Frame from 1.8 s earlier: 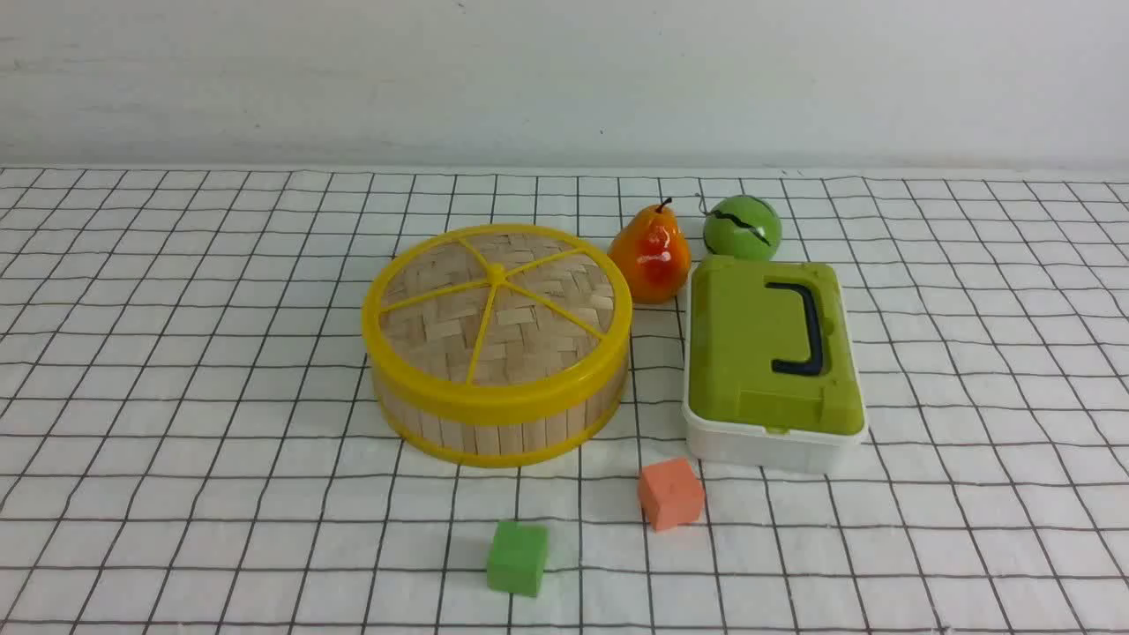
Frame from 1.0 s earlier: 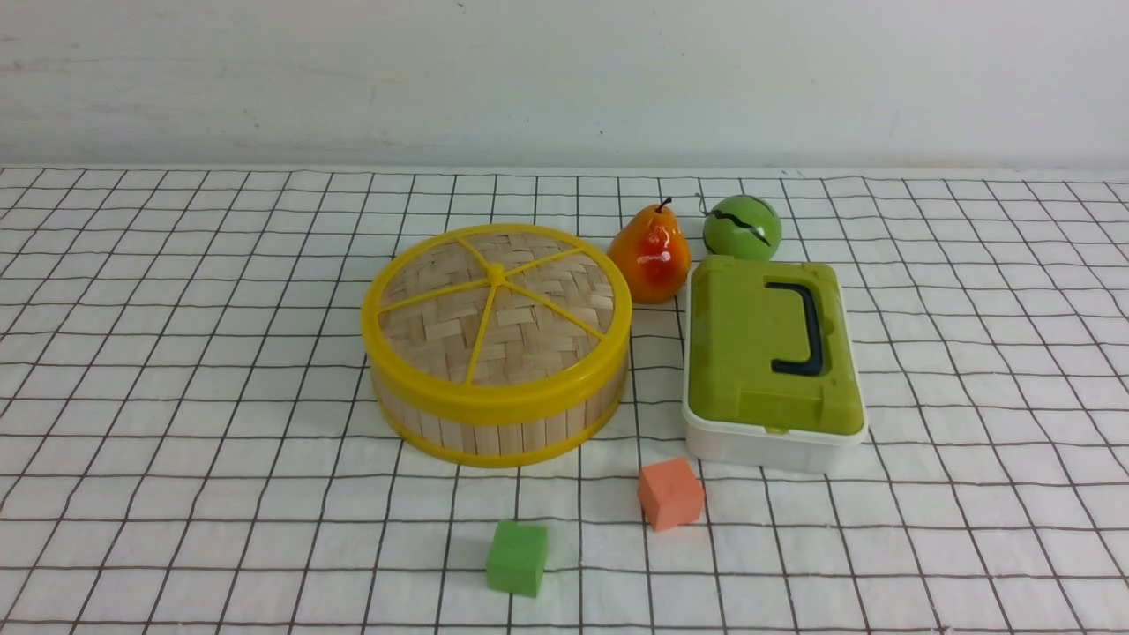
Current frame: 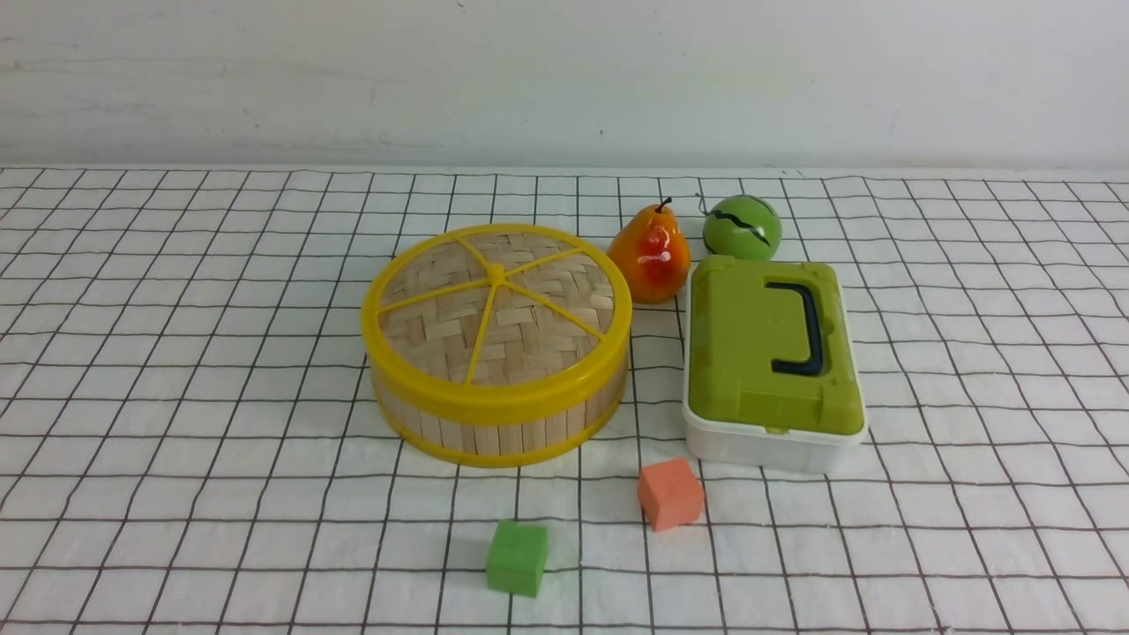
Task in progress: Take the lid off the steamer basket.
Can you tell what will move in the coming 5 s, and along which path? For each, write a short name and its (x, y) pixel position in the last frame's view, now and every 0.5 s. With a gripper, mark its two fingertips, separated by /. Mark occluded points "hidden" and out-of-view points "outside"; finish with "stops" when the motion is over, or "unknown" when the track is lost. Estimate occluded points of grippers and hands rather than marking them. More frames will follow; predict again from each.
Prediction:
yellow-rimmed woven bamboo steamer lid: (496, 319) (496, 319) (496, 319) (496, 319) (496, 319) (496, 319) (496, 319) (496, 319) (496, 319) (496, 319) (440, 243)
robot's left gripper: outside outside outside outside outside outside (108, 245)/(108, 245) (434, 213)/(434, 213) (476, 227)/(517, 233) (491, 267)/(516, 272) (486, 261)/(500, 264)

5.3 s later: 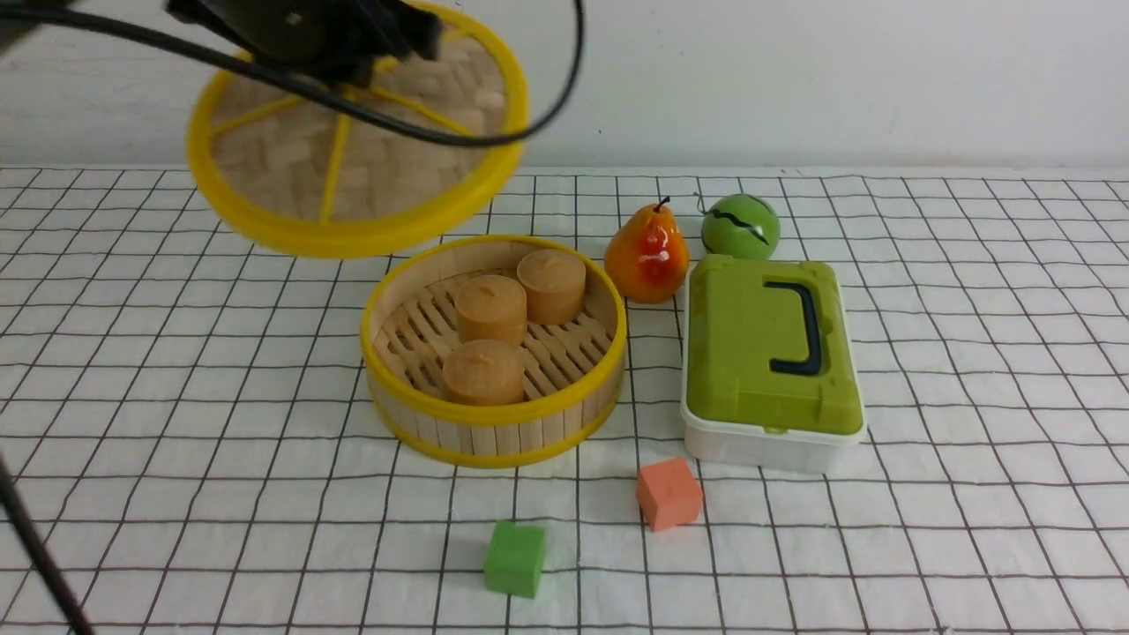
yellow-rimmed woven bamboo steamer lid: (356, 129) (205, 339) (228, 377) stops
robot's left gripper: (345, 73)/(363, 76) (191, 287)/(207, 286) (154, 274)/(191, 272) outside (209, 325)/(209, 325) (321, 362)/(321, 362) (345, 382)/(345, 382) (303, 277)/(303, 277) (83, 180)/(83, 180) outside outside

